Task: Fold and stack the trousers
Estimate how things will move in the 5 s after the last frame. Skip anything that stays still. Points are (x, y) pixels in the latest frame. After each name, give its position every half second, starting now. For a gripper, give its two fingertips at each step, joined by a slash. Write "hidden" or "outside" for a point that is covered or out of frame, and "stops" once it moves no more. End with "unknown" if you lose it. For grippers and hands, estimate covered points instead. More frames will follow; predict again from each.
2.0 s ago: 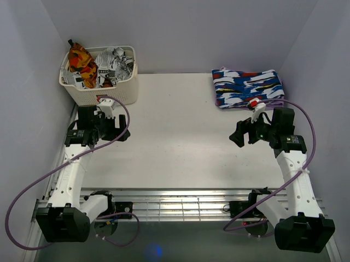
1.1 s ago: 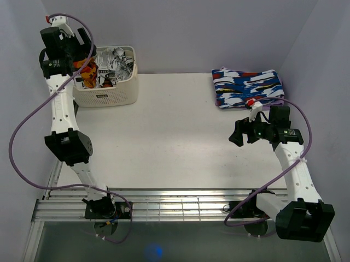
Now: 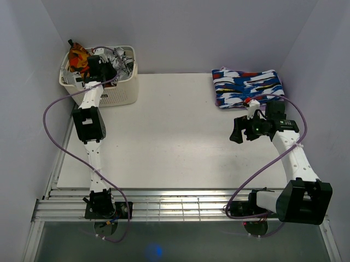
newspaper-print trousers: (108, 69) (110, 61) (98, 36) (102, 38) (138, 95) (168, 138) (170, 138) (170, 137) (171, 137) (195, 135) (203, 140)
robot's left gripper: (114, 72)/(116, 72) (112, 57)/(112, 57) outside outside (167, 104)/(167, 104) (144, 94)/(156, 98) (103, 115)/(116, 111) (102, 114)/(114, 107) (107, 104)/(107, 104) (105, 102)/(105, 102) (100, 142)/(100, 142)
robot's right gripper: (230, 138)/(244, 133) (231, 136)/(245, 131) (232, 135)/(247, 129) (232, 136)/(246, 129) (230, 131)/(244, 125) (216, 136)/(226, 127) (181, 147)/(187, 133) (174, 157)/(177, 142) (186, 133)/(186, 133) (238, 115)/(238, 115) (239, 118)/(240, 118)

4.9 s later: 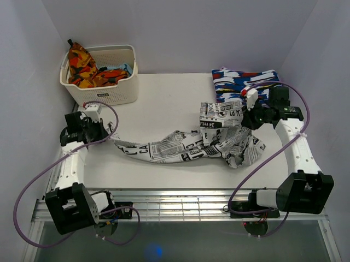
newspaper-print trousers: (207, 139) (191, 146) (178, 152) (180, 153) (180, 153) (178, 150) (174, 146) (173, 145) (175, 142) (177, 139) (178, 139)
robot's left gripper: (108, 134)/(108, 134) (93, 145)/(93, 145) (91, 145)/(91, 145) (91, 144)/(97, 145) (100, 136)/(108, 139) (146, 132)/(154, 134) (152, 132)/(152, 132) (83, 117)/(83, 117) (63, 122)/(63, 122) (71, 124)/(71, 124) (65, 129)/(77, 124)
robot's right gripper: (242, 123)/(243, 123) (234, 98)/(234, 97) (211, 129)/(211, 129) (223, 135)/(231, 121) (206, 156)/(212, 143) (210, 161)/(216, 153) (218, 147)/(219, 146) (247, 134)/(247, 133) (260, 126)/(260, 126) (257, 120)/(257, 119) (261, 118)/(261, 118)

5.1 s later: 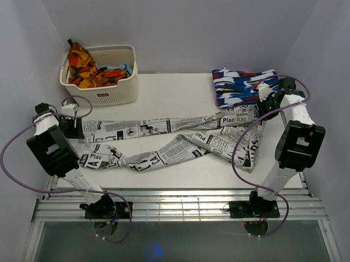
newspaper-print trousers: (178, 139) (178, 139) (179, 142) (179, 149) (186, 135) (186, 134) (186, 134) (186, 134) (186, 134) (188, 135) (189, 136)
robot's left gripper: (73, 137)/(84, 137) (83, 138)/(85, 138) (78, 138)/(78, 138) (67, 139)/(67, 139) (72, 119)/(78, 109) (69, 125)/(81, 124) (87, 161)/(98, 161) (88, 161)/(99, 160) (89, 154)/(99, 153) (84, 147)/(84, 147) (85, 152)/(97, 150)
robot's right gripper: (261, 119)/(261, 118) (260, 119)/(261, 119) (261, 120)/(262, 120) (264, 131)/(264, 131) (249, 114)/(261, 107) (256, 122)/(269, 112) (251, 154)/(260, 145) (244, 165)/(251, 153) (249, 156)/(249, 155) (259, 149)/(259, 149) (265, 151)/(266, 151)

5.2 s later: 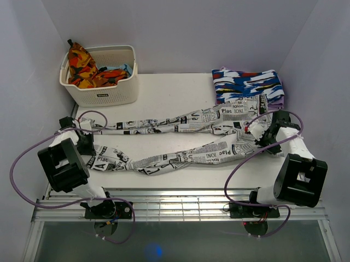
newspaper-print trousers: (190, 136) (190, 134) (190, 135) (190, 135) (190, 135) (190, 136) (189, 136) (188, 134) (186, 129) (186, 130) (185, 137)
robot's left gripper: (94, 154)/(94, 154) (81, 148)/(86, 145) (76, 143)/(84, 144) (85, 159)/(91, 164) (81, 148)/(81, 148) (89, 143)/(89, 143) (80, 142)/(80, 142) (81, 136)/(81, 136) (75, 141)/(85, 138) (86, 148)/(96, 147) (79, 164)/(79, 164)
robot's right gripper: (271, 152)/(271, 152) (272, 158)/(272, 158) (272, 160)/(272, 160) (273, 158)/(273, 157) (273, 157)/(273, 157) (274, 157)/(274, 157) (275, 155)/(275, 155) (272, 151)/(272, 151) (272, 150)/(272, 149) (273, 154)/(273, 153) (273, 163)/(273, 162)

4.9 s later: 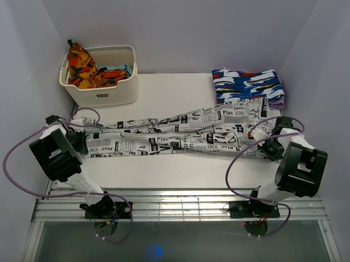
newspaper-print trousers: (186, 132) (185, 144) (185, 145) (187, 148) stops
robot's left gripper: (86, 153)/(87, 153) (68, 163)/(75, 164) (87, 147)/(93, 148) (93, 165)/(98, 166) (76, 118)/(86, 117) (88, 115)/(94, 114) (92, 125)/(92, 125) (82, 112)/(83, 111) (69, 122)/(80, 115) (79, 136)/(89, 132) (76, 120)/(86, 118)
robot's right gripper: (273, 160)/(273, 159) (272, 168)/(281, 154) (261, 152)/(266, 147) (275, 162)/(278, 158) (227, 134)/(230, 127) (215, 137)/(217, 132) (220, 139)/(220, 139) (220, 147)/(222, 139) (216, 131)/(221, 121) (211, 131)/(216, 124) (208, 124)/(214, 116)

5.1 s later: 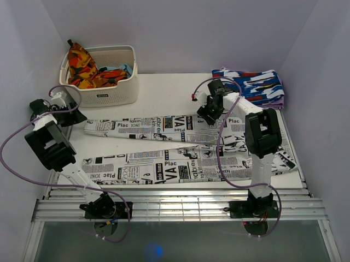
robot's left gripper: (76, 120)/(86, 118) (83, 116)/(92, 114) (89, 120)/(95, 118) (90, 118)/(90, 118) (80, 114)/(80, 114) (80, 121)/(84, 121) (95, 118)/(100, 118) (115, 117)/(120, 116) (119, 117)/(124, 114) (92, 133)/(98, 128) (93, 131)/(99, 128)
robot's right gripper: (208, 124)/(214, 116) (202, 120)/(207, 111) (201, 124)/(203, 119) (203, 123)/(203, 123) (213, 122)/(213, 122) (220, 128)/(220, 128) (234, 123)/(234, 123) (228, 121)/(228, 121) (218, 123)/(224, 110) (245, 125)/(252, 117) (251, 159)/(256, 155)

